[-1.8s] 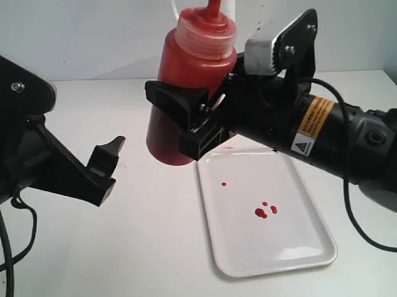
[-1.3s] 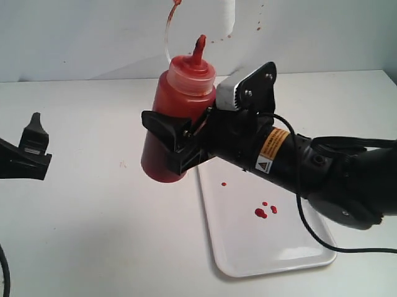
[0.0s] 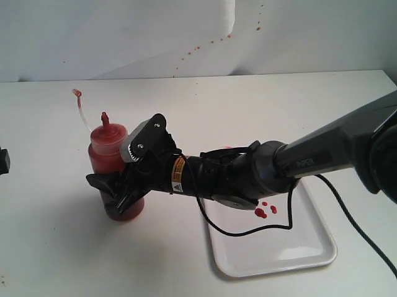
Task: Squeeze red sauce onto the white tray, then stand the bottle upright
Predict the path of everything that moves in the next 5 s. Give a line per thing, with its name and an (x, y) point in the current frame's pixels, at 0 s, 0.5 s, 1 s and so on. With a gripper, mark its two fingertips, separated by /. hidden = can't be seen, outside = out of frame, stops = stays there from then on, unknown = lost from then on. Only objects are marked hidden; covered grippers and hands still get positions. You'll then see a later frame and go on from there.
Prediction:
robot's left gripper: outside outside outside outside outside/(55, 78) (164, 10)/(164, 10) (194, 37)/(194, 37) (91, 77)/(91, 77) outside outside outside
robot's right gripper: (87, 178)/(112, 151) (86, 182)/(111, 150) (58, 171)/(98, 123) (18, 94)/(73, 44) outside outside outside stops

